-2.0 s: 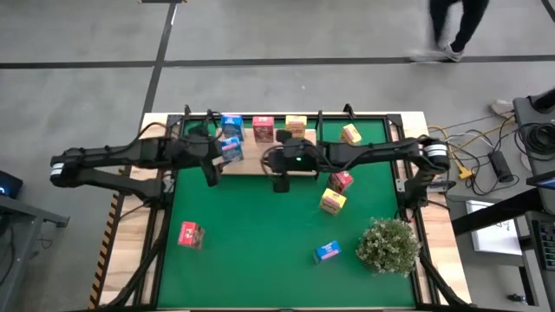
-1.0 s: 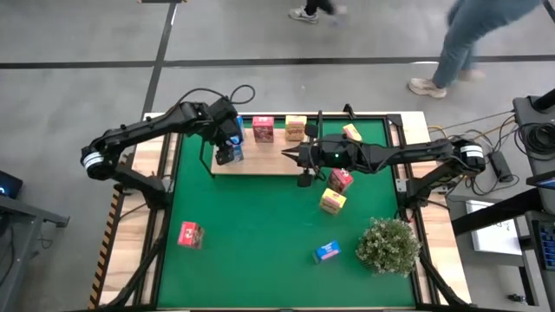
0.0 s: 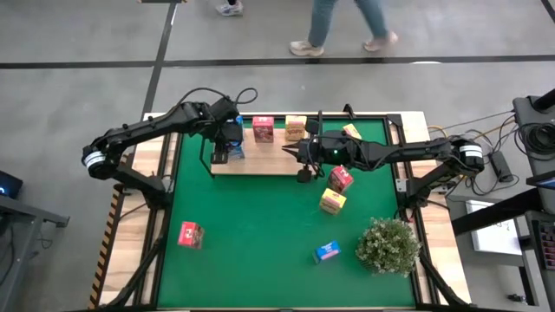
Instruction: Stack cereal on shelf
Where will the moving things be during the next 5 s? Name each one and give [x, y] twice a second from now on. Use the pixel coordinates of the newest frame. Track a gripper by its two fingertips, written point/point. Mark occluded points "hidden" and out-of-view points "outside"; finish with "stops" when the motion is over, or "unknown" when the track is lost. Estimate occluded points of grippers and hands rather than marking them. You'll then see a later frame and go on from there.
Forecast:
robot's right gripper: [282, 147]/[282, 147] [282, 147]/[282, 147] [282, 148]/[282, 147] [282, 148]/[282, 147] [282, 148]/[282, 147] [282, 148]/[282, 147] [282, 148]/[282, 147] [282, 148]/[282, 147] [282, 147]/[282, 147] [284, 153]/[284, 153] [294, 162]/[295, 162]

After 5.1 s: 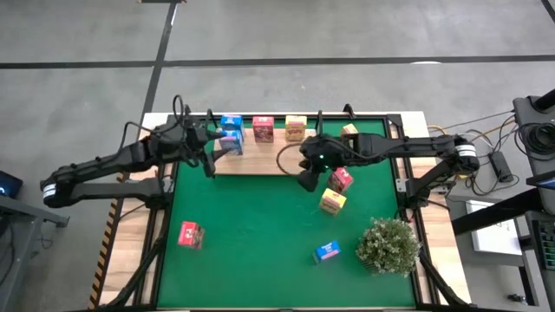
red cereal box: [340, 180] [340, 180] [340, 180] [340, 180] [341, 181] [342, 174] [339, 154] [299, 140] [274, 139] [266, 141] [265, 143]
robot's right gripper: [299, 165]/[299, 165] [330, 178]/[331, 177] [334, 177]/[343, 171] [335, 180]/[346, 172] [337, 178]/[343, 173] [340, 174]/[346, 169] [335, 151]/[341, 146] [299, 139]/[303, 133] [268, 147]/[270, 141] [265, 142]/[266, 136] [264, 148]/[264, 142]

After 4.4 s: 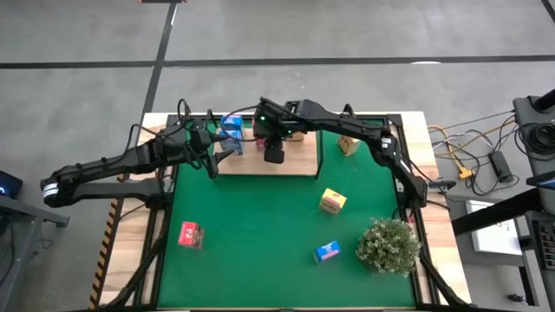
robot's right gripper: [266, 143]/[266, 136] [264, 148]/[264, 142] [262, 146]/[263, 140] [262, 146]/[263, 139] [262, 145]/[263, 137] [262, 146]/[263, 137] [261, 146]/[263, 134] [264, 141]/[266, 131] [278, 139]/[278, 138] stops

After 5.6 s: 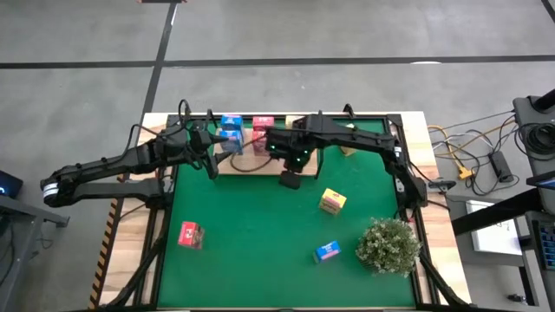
robot's right gripper: [290, 167]/[291, 167] [303, 144]/[303, 144] [329, 114]/[329, 114] [352, 123]/[355, 121] [349, 132]/[360, 126] [347, 134]/[359, 127] [346, 135]/[358, 128] [344, 136]/[355, 129] [341, 131]/[353, 124] [341, 133]/[352, 126] [342, 133]/[350, 128]

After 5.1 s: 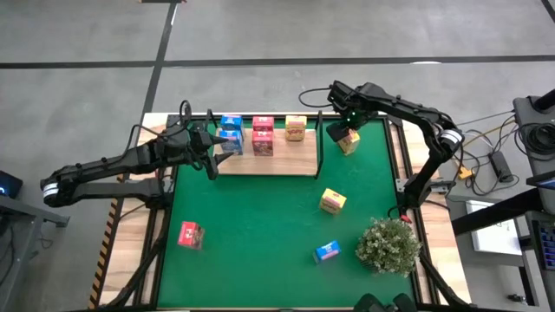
yellow cereal box: [348, 140] [345, 125] [337, 109] [318, 112] [304, 130] [295, 141] stops
robot's right gripper: [343, 132]/[350, 128] [342, 126]/[349, 122] [340, 101]/[347, 98] [308, 116]/[312, 109] [295, 145]/[298, 138] [294, 147]/[296, 140] [292, 145]/[294, 135] [291, 144]/[294, 132] [276, 131]/[276, 129] [279, 136]/[279, 136] [282, 137]/[282, 137]

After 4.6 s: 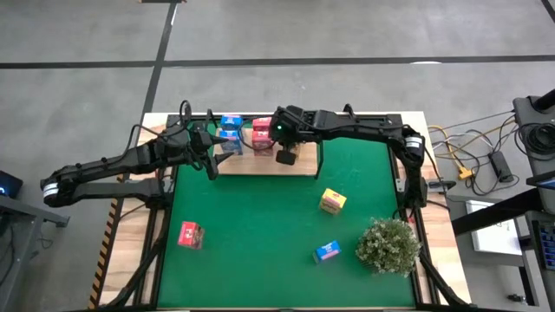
robot's left gripper: [229, 141]/[233, 152] [229, 141]/[233, 152] [229, 141]/[233, 153] [229, 141]/[233, 153] [229, 141]/[233, 153] [229, 141]/[233, 153] [229, 141]/[233, 153] [235, 161]/[237, 173] [237, 179]/[237, 192] [229, 197]/[230, 208] [203, 215]/[211, 222]
robot's right gripper: [279, 137]/[279, 137] [282, 137]/[282, 136] [297, 150]/[297, 150] [299, 142]/[299, 141] [283, 143]/[283, 143] [280, 135]/[280, 135] [281, 133]/[281, 133] [279, 156]/[279, 156] [277, 178]/[277, 178] [259, 175]/[259, 175] [262, 177]/[262, 177]

